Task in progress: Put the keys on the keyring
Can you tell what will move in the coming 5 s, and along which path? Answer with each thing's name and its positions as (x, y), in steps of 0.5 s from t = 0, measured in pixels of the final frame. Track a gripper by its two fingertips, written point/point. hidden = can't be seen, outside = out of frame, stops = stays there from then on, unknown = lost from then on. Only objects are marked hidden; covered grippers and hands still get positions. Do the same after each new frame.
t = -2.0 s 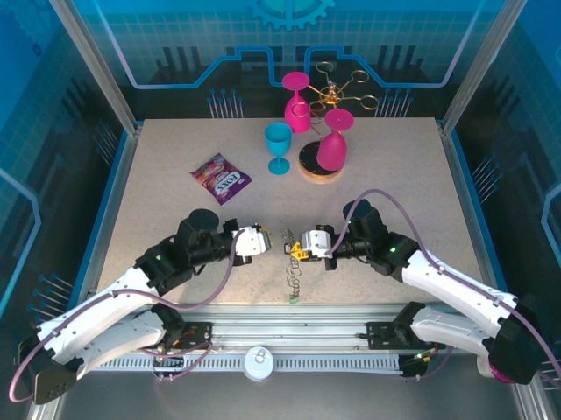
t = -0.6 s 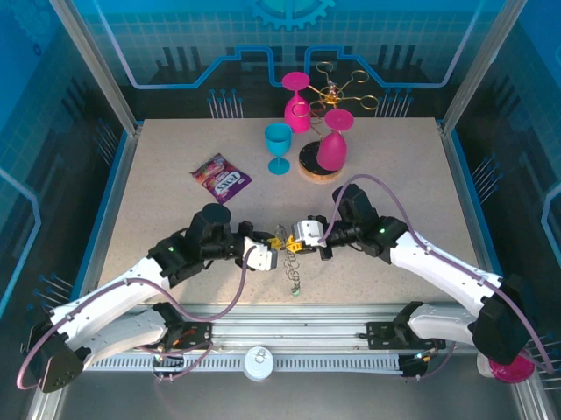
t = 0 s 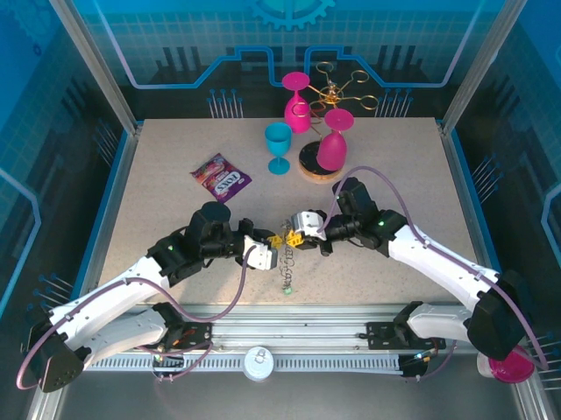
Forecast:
metal key organizer with rings: (286, 250) (288, 249) (286, 245) stops
key with green head: (288, 291) (289, 290) (281, 286) (273, 282) (276, 280) (287, 278) (291, 278) (291, 280) (291, 281) (288, 279) (275, 278)
robot's left gripper: (281, 242)/(281, 242) (280, 242)/(280, 242) (279, 230)/(278, 242) (269, 226)/(272, 238) (276, 223)/(278, 233) (279, 230)/(279, 231) (278, 237)/(279, 242) (273, 228)/(278, 242) (278, 227)/(281, 235) (283, 235)/(283, 236) (280, 234)/(280, 234)
robot's right gripper: (289, 241)/(289, 241) (288, 238)/(288, 237) (287, 232)/(287, 231) (287, 231)/(287, 230) (287, 230)/(287, 229) (287, 228)/(287, 227) (287, 229)/(287, 228) stops

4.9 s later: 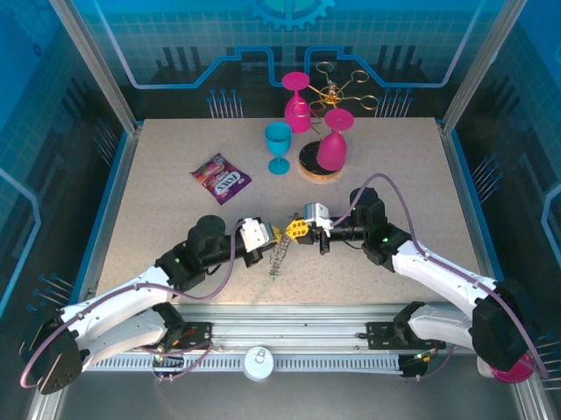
metal key organizer with rings: (284, 241) (284, 244) (285, 247) (285, 249) (284, 249) (284, 250) (268, 247) (252, 244) stops
key with green head: (273, 277) (279, 280) (285, 282) (289, 285) (285, 285) (282, 286) hidden hidden hidden hidden hidden
key with black tag: hidden hidden hidden hidden hidden hidden hidden (224, 276) (235, 266) (237, 270) (238, 266)
robot's left gripper: (281, 233)/(281, 234) (281, 238)/(281, 238) (278, 231)/(282, 244) (279, 237)/(282, 245) (280, 239)/(283, 247) (283, 243)/(283, 243) (262, 217)/(263, 218) (240, 228)/(240, 228) (247, 237)/(247, 237) stops
robot's right gripper: (287, 232)/(287, 231) (286, 235)/(286, 235) (285, 238)/(285, 237) (285, 238)/(285, 237) (284, 239)/(284, 238) (284, 240)/(284, 239) (291, 224)/(297, 208) (266, 262)/(267, 250) (255, 261)/(262, 245) (252, 248)/(256, 239) (260, 248)/(260, 247)

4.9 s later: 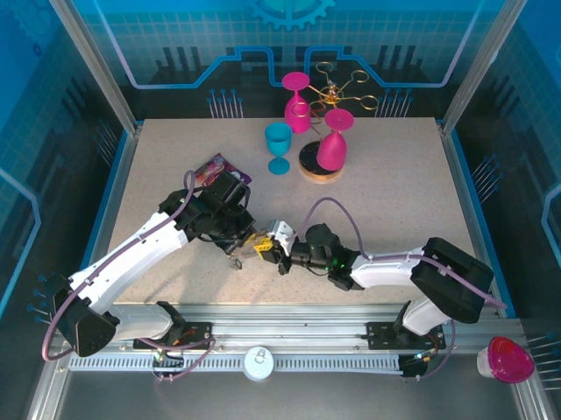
metal key organizer with rings: (251, 245) (253, 246) (253, 245) (251, 244) (256, 244) (264, 244) (272, 245) (276, 244) (273, 235) (275, 231) (274, 227)
key with black tag: (238, 263) (241, 275) (242, 278) (242, 277) (251, 277) (267, 278) (283, 279) (281, 281) (262, 271) (279, 267) (283, 263)
robot's left gripper: (251, 237)/(251, 237) (250, 238)/(251, 237) (251, 241)/(252, 241) (254, 240)/(254, 240) (246, 240)/(253, 230) (247, 212)/(259, 221) (270, 230)/(271, 239) (274, 234)/(274, 235) (272, 227)/(272, 228) (274, 224)/(274, 225) (270, 216)/(271, 216)
robot's right gripper: (257, 246)/(258, 246) (260, 255)/(265, 243) (262, 250)/(265, 240) (257, 243)/(258, 237) (260, 239)/(260, 239) (275, 233)/(275, 232) (277, 235)/(277, 234) (278, 235)/(278, 234) (283, 233)/(286, 220) (278, 231)/(281, 220) (280, 220)/(280, 219)

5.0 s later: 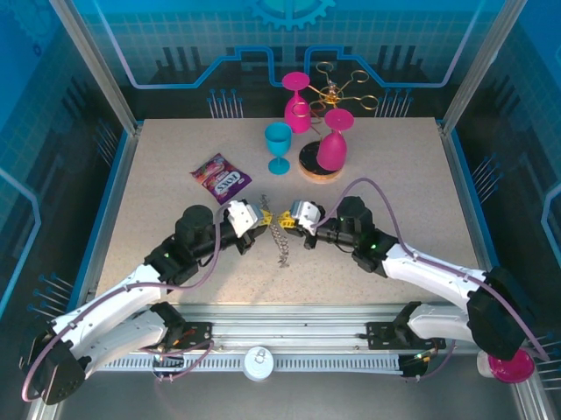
metal key organizer with rings: (274, 227) (275, 226) (276, 228) (278, 230) (280, 233) stops
key with black tag: (283, 263) (283, 262) (282, 263) (281, 266) (280, 268) (293, 274) (292, 275) (272, 270) (275, 273) (291, 269) (288, 270)
key with yellow head: (281, 220) (281, 226) (282, 228) (282, 230) (282, 232) hidden hidden hidden hidden hidden hidden
robot's left gripper: (270, 216)/(271, 216) (273, 216)/(273, 217) (279, 225)/(279, 225) (280, 227)/(280, 227) (277, 222)/(278, 226) (279, 226)/(279, 226) (280, 224)/(280, 224) (283, 222)/(283, 223) (281, 227)/(281, 228) (282, 224)/(283, 224) (277, 221)/(280, 229)
robot's right gripper: (280, 220)/(281, 219) (289, 222)/(293, 209) (286, 228)/(287, 220) (283, 227)/(283, 223) (282, 225)/(282, 224) (286, 230)/(286, 221) (283, 225)/(283, 224) (285, 225)/(285, 224) (289, 229)/(290, 219) (286, 225)/(286, 221) (287, 226)/(287, 225)

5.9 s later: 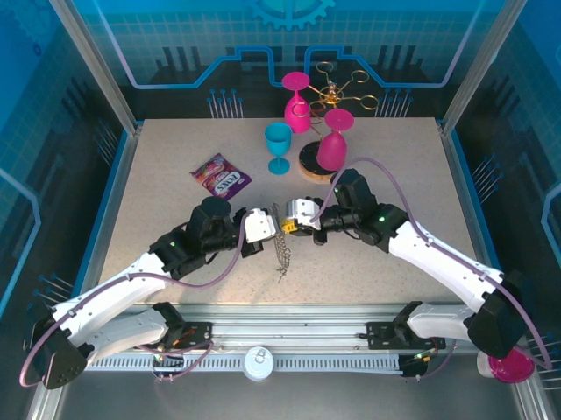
robot's right gripper: (284, 227)/(284, 226) (297, 232)/(301, 219) (293, 235)/(297, 222) (286, 232)/(289, 222) (292, 227)/(292, 227) (290, 238)/(293, 223) (292, 230)/(293, 221) (289, 229)/(289, 222) (288, 228)/(288, 227) (286, 225)/(285, 224) (285, 229)/(285, 219)

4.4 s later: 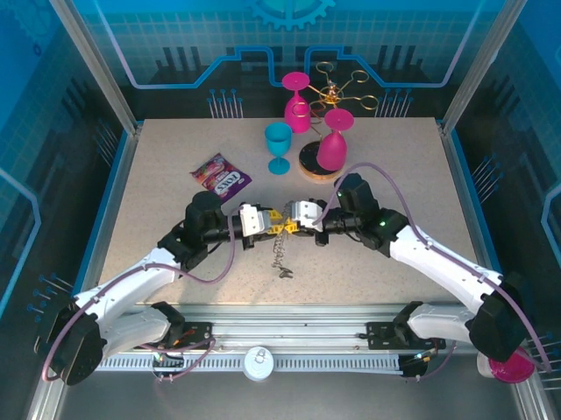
key with black tag: (286, 274) (288, 271) (279, 271) (290, 267) (284, 270) (290, 269) (298, 267) (306, 265) (295, 269) (280, 276) (280, 270)

